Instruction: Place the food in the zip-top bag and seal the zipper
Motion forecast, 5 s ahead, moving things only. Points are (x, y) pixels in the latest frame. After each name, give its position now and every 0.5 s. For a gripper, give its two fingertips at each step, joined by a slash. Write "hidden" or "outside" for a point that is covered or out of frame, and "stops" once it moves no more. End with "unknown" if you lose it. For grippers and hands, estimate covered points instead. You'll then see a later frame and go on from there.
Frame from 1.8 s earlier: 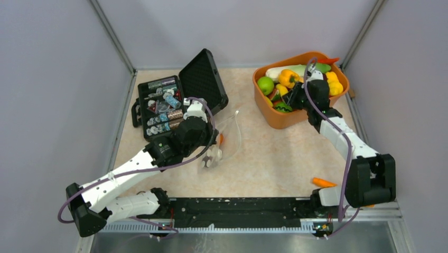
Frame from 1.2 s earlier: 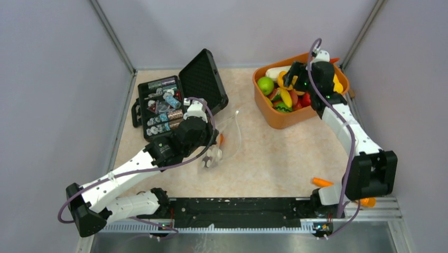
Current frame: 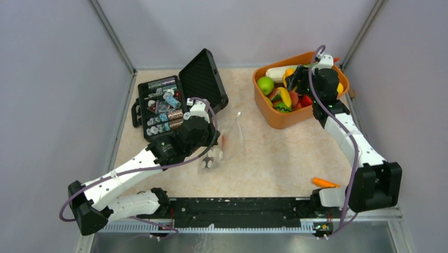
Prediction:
orange-yellow bell pepper: (293, 78) (268, 100) (240, 137) (230, 141) (236, 133) (231, 149) (223, 152) (222, 151) (207, 153) (201, 158) (206, 159)
clear zip-top bag: (222, 143) (222, 143) (222, 143) (219, 143) (220, 147) (221, 148) (223, 145) (223, 143) (210, 138) (211, 143) (218, 145)
robot's left gripper: (219, 133)/(219, 133) (219, 132)/(219, 132) (219, 132)/(219, 132) (221, 133)/(221, 133) (227, 136)/(227, 136) (226, 134)/(226, 134) (220, 129)/(220, 129) (217, 129)/(217, 129) (188, 123)/(188, 123) (217, 133)/(217, 133) (220, 134)/(220, 134)
robot's right gripper: (288, 78)/(302, 80) (267, 98)/(276, 95) (239, 139)/(243, 129) (229, 145)/(237, 135) (234, 134)/(245, 126) (228, 136)/(241, 128) (238, 132)/(251, 125) (240, 141)/(242, 141) (216, 128)/(216, 128) (229, 136)/(229, 136) (249, 126)/(261, 123)

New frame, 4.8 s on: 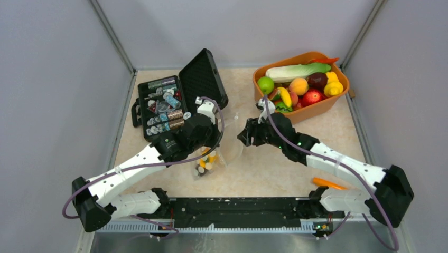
yellow banana: (285, 96) (285, 96) (286, 95) (289, 92) (293, 89) (280, 100) (258, 118) (236, 136) (229, 132) (224, 132) (222, 145)
robot's right gripper: (238, 136)/(248, 133) (282, 101)/(293, 102) (282, 98)/(292, 99) (283, 97)/(288, 98) (293, 96)/(299, 96) (282, 100)/(287, 99) (258, 130)/(259, 127) (245, 142)/(247, 139) (231, 137)/(235, 135) (226, 133)/(231, 131) (220, 134)/(229, 130)

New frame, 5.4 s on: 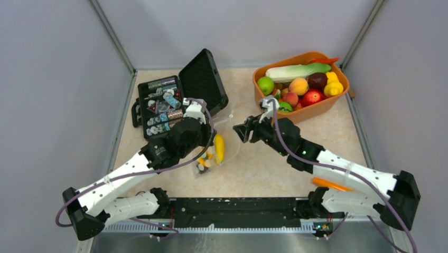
green apple: (265, 85) (265, 85) (265, 85) (265, 85) (266, 85) (266, 84) (269, 83) (272, 84) (265, 95) (252, 117) (237, 139)
robot's right gripper: (234, 126)/(244, 121) (280, 105)/(291, 107) (275, 91)/(290, 93) (266, 78)/(280, 80) (259, 84)/(273, 87) (261, 84)/(272, 87) (266, 83)/(276, 85) (270, 82)/(281, 84) (264, 93)/(272, 91) (254, 115)/(259, 108) (240, 141)/(243, 133)

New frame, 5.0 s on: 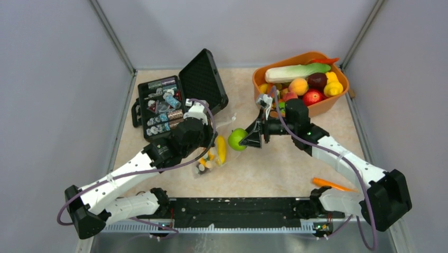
green apple: (238, 139) (229, 139) (223, 135) (218, 139) (216, 141) (214, 143) stops
dark red apple: (318, 80) (318, 80) (318, 80) (318, 80) (318, 80) (318, 80) (318, 80) (317, 81) (317, 81) (314, 86) (309, 90)
robot's right gripper: (239, 141)/(243, 133) (224, 145)/(231, 136) (217, 140)/(227, 132) (213, 138)/(225, 128) (227, 133)/(232, 129) (262, 108)/(274, 107) (305, 91)/(322, 94) (323, 79)/(340, 85) (316, 70)/(332, 76) (306, 78)/(321, 81) (298, 83)/(313, 84)

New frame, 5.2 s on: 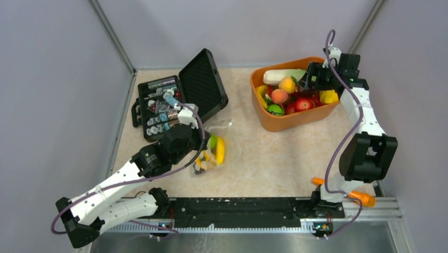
dark red apple: (307, 90) (304, 93) (298, 98) (292, 104) (291, 104) (289, 97) (266, 110) (233, 147) (225, 149) (223, 143) (224, 152)
robot's right gripper: (298, 84)/(312, 84) (293, 90)/(308, 87) (288, 97)/(303, 94) (288, 105)/(304, 103) (287, 108)/(300, 106) (285, 99)/(298, 98) (264, 116)/(272, 108) (232, 154)/(236, 143) (225, 153)/(233, 142) (220, 149)/(231, 136) (227, 142)/(238, 132)

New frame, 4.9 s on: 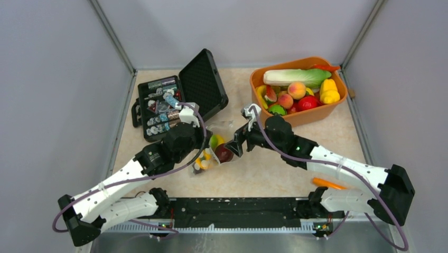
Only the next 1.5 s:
robot's right gripper: (224, 144)/(236, 131) (232, 143)/(239, 138) (230, 138)/(230, 137) (241, 133)/(247, 130)

